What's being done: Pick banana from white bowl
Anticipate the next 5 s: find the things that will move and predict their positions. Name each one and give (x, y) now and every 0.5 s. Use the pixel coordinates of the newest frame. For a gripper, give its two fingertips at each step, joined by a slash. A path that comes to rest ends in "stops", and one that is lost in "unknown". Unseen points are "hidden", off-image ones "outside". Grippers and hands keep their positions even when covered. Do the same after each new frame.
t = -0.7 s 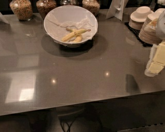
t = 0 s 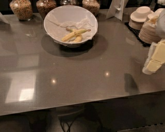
robot gripper: (148, 73)/(145, 70) (134, 63)/(131, 60) (120, 53)/(118, 51) (108, 45)/(106, 43) (96, 40)/(94, 37) (85, 39)/(84, 36) (74, 39)/(73, 35) (75, 40)/(75, 34) (77, 41)/(76, 34) (77, 40)/(76, 34) (78, 37)/(77, 33)

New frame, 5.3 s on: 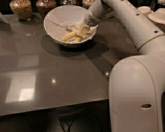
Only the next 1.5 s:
yellow banana: (76, 34) (75, 33) (74, 32) (74, 29)
robot gripper: (78, 36)/(77, 33) (77, 35)/(76, 32) (76, 33)/(76, 31) (77, 30)/(76, 27)

